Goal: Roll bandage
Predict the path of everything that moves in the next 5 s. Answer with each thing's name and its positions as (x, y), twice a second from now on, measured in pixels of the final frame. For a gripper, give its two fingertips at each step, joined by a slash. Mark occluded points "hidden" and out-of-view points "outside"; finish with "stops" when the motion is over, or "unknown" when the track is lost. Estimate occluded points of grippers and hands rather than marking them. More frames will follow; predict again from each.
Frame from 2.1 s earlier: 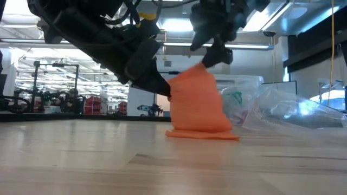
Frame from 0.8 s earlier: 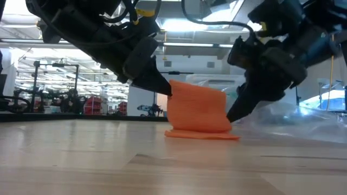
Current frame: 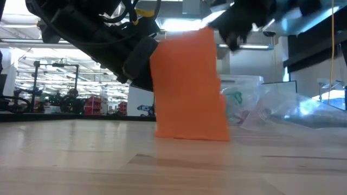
orange bandage: (189, 88) (189, 76) (195, 104) (196, 83) (194, 74) (192, 66) (192, 61) (197, 62) (202, 63) (202, 63) (199, 63)
robot's left gripper: (172, 98)/(172, 98) (169, 98)/(169, 98) (168, 97)/(168, 97) (168, 59)/(168, 59) outside outside outside outside outside outside outside
robot's right gripper: (208, 25)/(208, 26) (192, 29)/(193, 30) (206, 37)/(206, 44) (249, 40)/(237, 47) (219, 20)/(211, 32) (205, 11)/(203, 19) outside outside outside outside/(199, 6) outside

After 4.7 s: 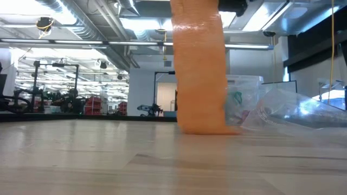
orange bandage: (200, 63) (198, 63) (198, 63) (199, 63) (197, 63) (195, 63) (193, 63) stops
robot's right gripper: outside/(208, 10) outside outside outside outside outside outside outside outside outside (242, 4)/(235, 14)

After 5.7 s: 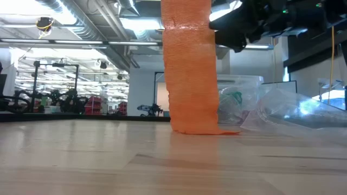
orange bandage: (191, 63) (198, 63) (191, 55) (189, 53) (190, 42) (188, 34) (187, 33) (191, 35) (197, 44) (190, 28) (185, 10)
robot's left gripper: outside outside outside outside outside outside outside outside outside outside (167, 21)/(167, 21)
robot's right gripper: (208, 27)/(204, 40) (195, 27)/(193, 35) outside/(185, 10) outside/(185, 7) outside outside outside outside (199, 8)/(198, 8) outside outside

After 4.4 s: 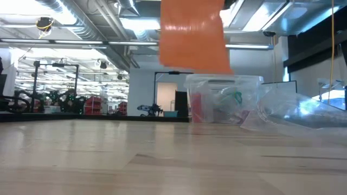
orange bandage: (192, 34) (184, 10) (189, 9) (192, 11) (180, 47) (179, 89) (186, 77) (186, 66) (187, 57) (188, 47) (188, 22)
robot's left gripper: outside (167, 20)/(167, 20) (168, 13)/(168, 13) (173, 3)/(173, 3) (162, 42)/(162, 42) (163, 78)/(163, 78) (169, 32)/(169, 32) outside outside outside outside
robot's right gripper: outside outside outside outside (178, 59)/(182, 66) (183, 51)/(189, 69) (230, 24)/(220, 43) (223, 31)/(212, 47) (192, 34)/(188, 46) (191, 39)/(190, 39) outside

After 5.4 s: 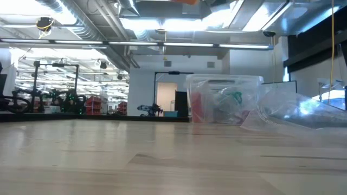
orange bandage: (186, 1) (187, 1) (193, 6) (187, 36) (197, 86) (196, 89) (188, 61) (184, 35) (183, 31) (188, 26) (191, 24)
robot's left gripper: outside (159, 4)/(159, 4) outside (170, 23)/(170, 23) (173, 91)/(173, 91) (186, 91)/(186, 91) (182, 32)/(182, 32) outside outside outside outside
robot's right gripper: outside outside outside (178, 46)/(183, 58) (190, 75)/(195, 86) (202, 51)/(202, 64) (234, 34)/(222, 46) (237, 36)/(227, 53) (208, 36)/(205, 49) (213, 32)/(209, 41) (201, 11)/(198, 22)

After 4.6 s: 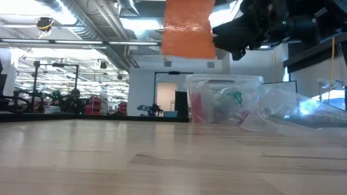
orange bandage: (189, 24) (192, 24) (202, 19) (204, 16) (201, 22) (193, 25) (194, 25) (198, 17) (203, 1) (196, 5) (188, 2)
robot's left gripper: outside outside outside outside outside outside outside outside outside (179, 13)/(179, 13) (180, 10)/(180, 10)
robot's right gripper: (212, 30)/(207, 40) (197, 10)/(194, 20) (210, 10)/(210, 11) (211, 3)/(211, 3) (205, 23)/(205, 23) (206, 20)/(205, 29) (206, 40)/(204, 47) (197, 43)/(197, 44) outside outside outside

